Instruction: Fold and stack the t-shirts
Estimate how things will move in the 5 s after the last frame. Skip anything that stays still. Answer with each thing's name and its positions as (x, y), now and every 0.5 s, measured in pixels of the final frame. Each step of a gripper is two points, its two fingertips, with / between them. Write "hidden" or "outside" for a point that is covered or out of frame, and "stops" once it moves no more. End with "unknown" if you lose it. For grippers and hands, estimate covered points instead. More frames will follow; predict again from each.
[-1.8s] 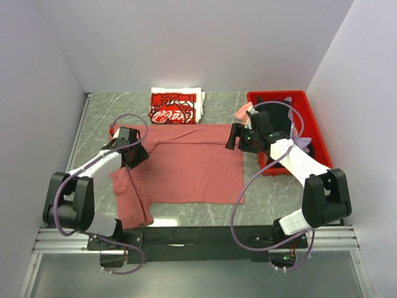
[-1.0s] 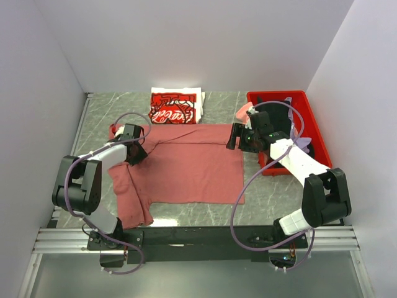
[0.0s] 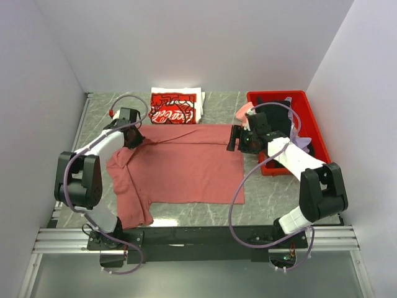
robot's left gripper: (139, 144)/(139, 144) (131, 143)/(141, 137) (132, 140)/(139, 135) (130, 136)/(137, 132) (121, 133)/(136, 123) (131, 151)/(145, 143) (132, 151)/(139, 148) (131, 147)/(135, 145) (130, 142)/(136, 140) (132, 140)/(133, 140) (129, 144)/(129, 144)

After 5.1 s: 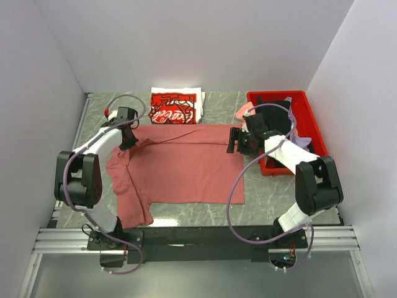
dusty red t-shirt: (174, 169) (174, 169) (174, 169) (174, 169) (172, 167) (169, 164) (166, 160) (165, 160) (164, 160) (161, 160) (159, 160)
robot's left gripper: (129, 147)/(129, 147) (136, 162)/(136, 162) (128, 167)/(134, 163) (123, 153)/(141, 141) (120, 152)/(136, 139) (116, 147)/(130, 135) (116, 135)/(130, 123) (106, 148)/(120, 133) (105, 154)/(117, 139) (92, 157)/(103, 140) (98, 152)/(110, 136)
robot's right gripper: (228, 151)/(244, 153) (228, 152)/(243, 154) (227, 152)/(243, 154) (224, 144)/(240, 146) (215, 139)/(230, 141) (218, 138)/(233, 140) (218, 133)/(233, 135) (218, 132)/(234, 134) (213, 159)/(228, 160) (213, 160)/(228, 160) (212, 157)/(228, 156)

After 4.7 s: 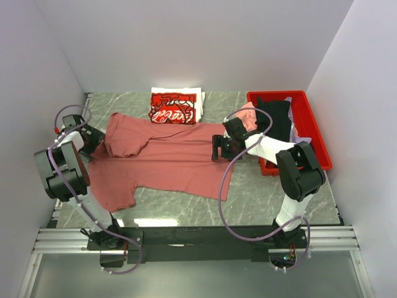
robot's left gripper: (93, 157)/(104, 140) (103, 139)/(116, 123) (111, 146)/(125, 133) (112, 137)/(126, 125) (102, 144)/(116, 129) (102, 186)/(111, 165) (109, 206)/(115, 185) (110, 204)/(112, 195) (110, 195)/(110, 195) stops
robot's right gripper: (213, 160)/(228, 160) (210, 154)/(226, 154) (209, 159)/(225, 159) (213, 159)/(229, 159) (209, 160)/(225, 158) (209, 166)/(225, 163) (209, 166)/(225, 163) (208, 167)/(224, 164) (200, 198)/(213, 188) (208, 204)/(220, 195) (214, 199)/(214, 199)

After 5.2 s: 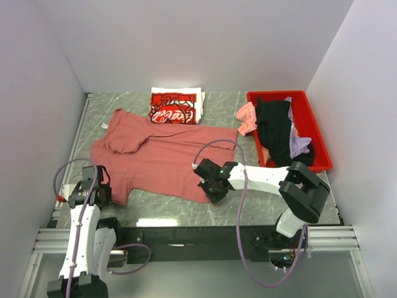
dusty red t-shirt: (161, 159) (161, 163) (163, 161) (169, 156) (168, 154) (168, 153) (169, 152) (170, 152) (170, 153) (162, 152) (150, 151)
robot's left gripper: (108, 194)/(108, 194) (106, 194)/(106, 194) (106, 176)/(106, 176) (114, 148)/(114, 148) (123, 130)/(123, 130) (123, 125)/(123, 125) (125, 121)/(135, 109) (125, 136)/(138, 121) (122, 144)/(134, 129) (119, 129)/(131, 115) (124, 112)/(138, 102)
robot's right gripper: (213, 203)/(213, 203) (215, 215)/(215, 215) (217, 202)/(217, 202) (218, 186)/(218, 186) (220, 176)/(220, 176) (222, 168)/(222, 168) (224, 157)/(231, 157) (216, 150)/(230, 148) (207, 153)/(220, 152) (191, 188)/(203, 184) (166, 202)/(177, 194)

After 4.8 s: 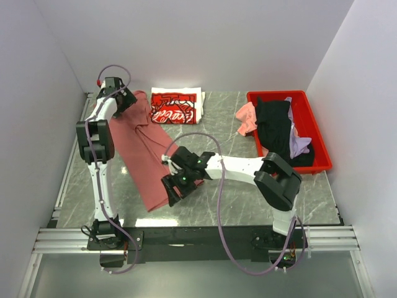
dusty red t-shirt: (151, 151) (149, 150) (148, 150) (148, 150) (148, 150) (147, 150) (145, 153) (146, 155) (140, 143) (139, 141) (139, 140)
robot's left gripper: (122, 115)/(135, 104) (121, 115)/(136, 105) (134, 168)/(151, 155) (138, 212)/(151, 200) (139, 212)/(145, 206) (144, 208)/(144, 208) (149, 213)/(149, 213) (151, 211)/(151, 211) (142, 183)/(142, 183) (129, 162)/(129, 162) (122, 155)/(122, 155)
robot's right gripper: (170, 205)/(181, 198) (173, 184)/(185, 177) (193, 174)/(208, 170) (194, 176)/(209, 173) (193, 181)/(207, 178) (194, 183)/(202, 181) (196, 190)/(196, 190) (198, 189)/(198, 189) (182, 154)/(182, 154) (171, 138)/(171, 138) (163, 131)/(163, 131)

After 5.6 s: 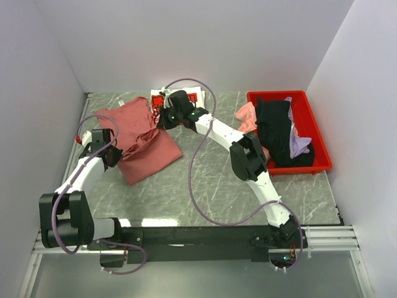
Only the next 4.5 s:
dusty red t-shirt: (138, 140) (138, 140) (138, 140) (138, 140) (138, 140) (138, 140) (140, 144) (147, 153) (154, 164) (154, 167)
robot's left gripper: (119, 157)/(119, 157) (111, 162)/(123, 145) (119, 184)/(131, 166) (126, 189)/(130, 182) (129, 182)/(130, 180) (128, 182)/(128, 182) (129, 183)/(129, 183) (129, 187)/(129, 187) (127, 189)/(127, 189) (122, 182)/(122, 182)
robot's right gripper: (157, 127)/(157, 127) (154, 125)/(165, 122) (170, 146)/(184, 143) (174, 154)/(188, 152) (175, 156)/(187, 154) (176, 155)/(181, 154) (180, 158)/(180, 158) (191, 163)/(191, 163) (200, 176)/(200, 176) (191, 165)/(191, 165)

